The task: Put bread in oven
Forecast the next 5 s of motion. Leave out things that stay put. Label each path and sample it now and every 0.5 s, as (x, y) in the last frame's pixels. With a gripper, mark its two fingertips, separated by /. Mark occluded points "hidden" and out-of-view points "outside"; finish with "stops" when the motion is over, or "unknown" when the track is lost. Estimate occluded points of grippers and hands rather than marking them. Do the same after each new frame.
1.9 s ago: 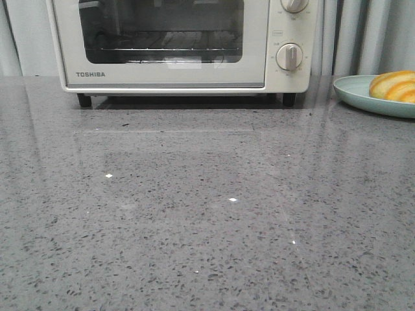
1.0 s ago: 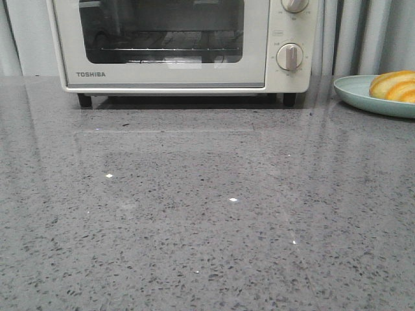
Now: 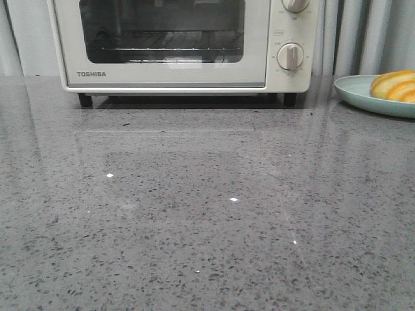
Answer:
oven door with glass window: (162, 40) (162, 40) (162, 40) (162, 40) (162, 40) (160, 41) (147, 87) (152, 111) stops
left gripper: outside outside outside outside outside outside (117, 110)/(126, 99) (109, 98)/(117, 87) outside outside outside
right gripper: outside outside outside outside outside outside outside outside outside (401, 101)/(407, 91) (410, 102)/(403, 92)

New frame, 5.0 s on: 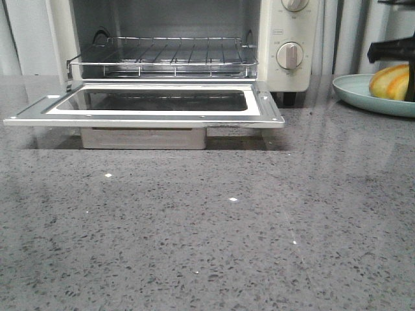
golden croissant: (396, 83) hidden hidden hidden hidden (163, 36) stops
right gripper: (410, 102)/(403, 92) outside outside outside outside (199, 7)/(211, 4) outside outside outside outside outside

